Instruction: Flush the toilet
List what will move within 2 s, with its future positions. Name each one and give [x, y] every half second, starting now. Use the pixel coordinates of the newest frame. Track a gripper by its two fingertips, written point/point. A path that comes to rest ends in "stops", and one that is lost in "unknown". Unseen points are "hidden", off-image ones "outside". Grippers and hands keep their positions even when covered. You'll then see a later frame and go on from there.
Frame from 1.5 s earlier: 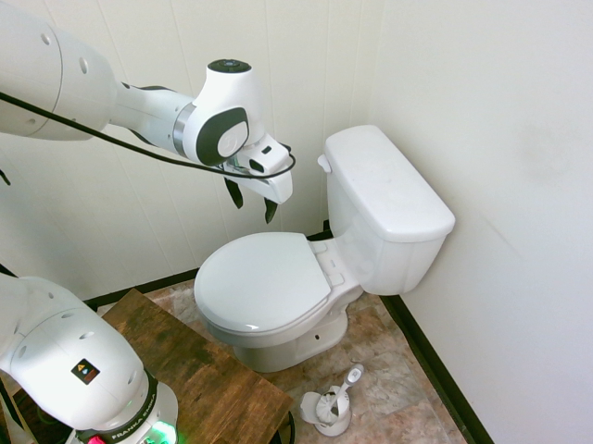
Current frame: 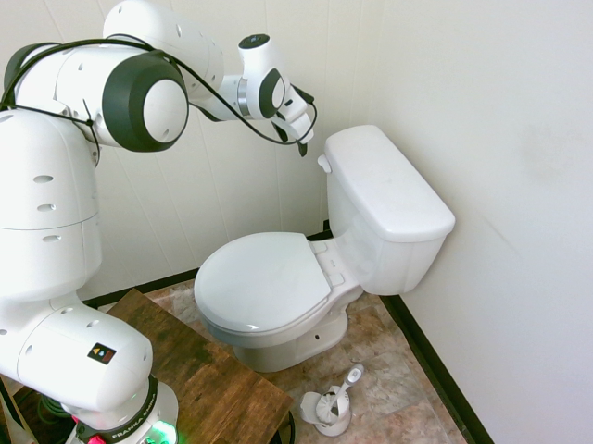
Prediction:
robot gripper: [285, 142]/[303, 156] [304, 143]/[314, 152] [315, 148]/[320, 152] [322, 155]/[324, 157] [322, 161]/[325, 163]

